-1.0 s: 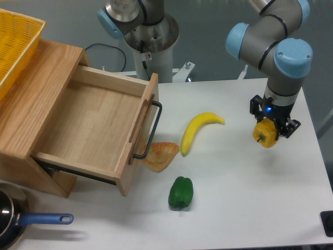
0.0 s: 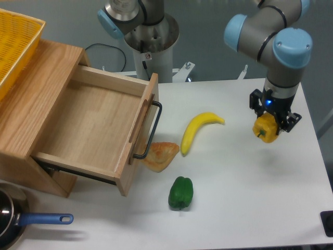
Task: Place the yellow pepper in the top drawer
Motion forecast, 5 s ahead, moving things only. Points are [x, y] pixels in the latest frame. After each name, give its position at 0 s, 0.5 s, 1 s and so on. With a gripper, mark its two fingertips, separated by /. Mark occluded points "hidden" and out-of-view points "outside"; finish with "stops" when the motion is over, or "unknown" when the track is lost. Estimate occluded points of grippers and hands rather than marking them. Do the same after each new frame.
yellow bell pepper: [267, 127] [255, 115] [237, 101] [205, 86] [171, 77] [128, 81] [106, 102] [99, 121] [98, 126] [97, 127] [98, 130]
gripper: [279, 134]/[260, 122] [269, 122]/[250, 109] [248, 110]/[228, 97] [216, 91]/[194, 81] [185, 83]/[162, 72] [140, 88]/[118, 76] [118, 110]/[96, 98] [110, 129]/[89, 118] [110, 132]/[90, 122] [107, 134]/[87, 124] [110, 132]/[86, 120]

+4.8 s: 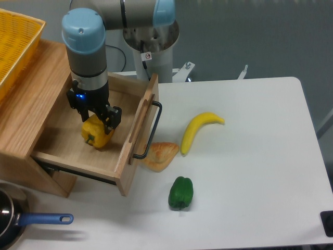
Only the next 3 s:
gripper: [108, 132]/[88, 122] [111, 131]/[84, 118] [108, 123]/[79, 109] [128, 114]/[96, 104] [185, 109]/[152, 102] [244, 106]/[213, 95] [266, 112]/[241, 95]

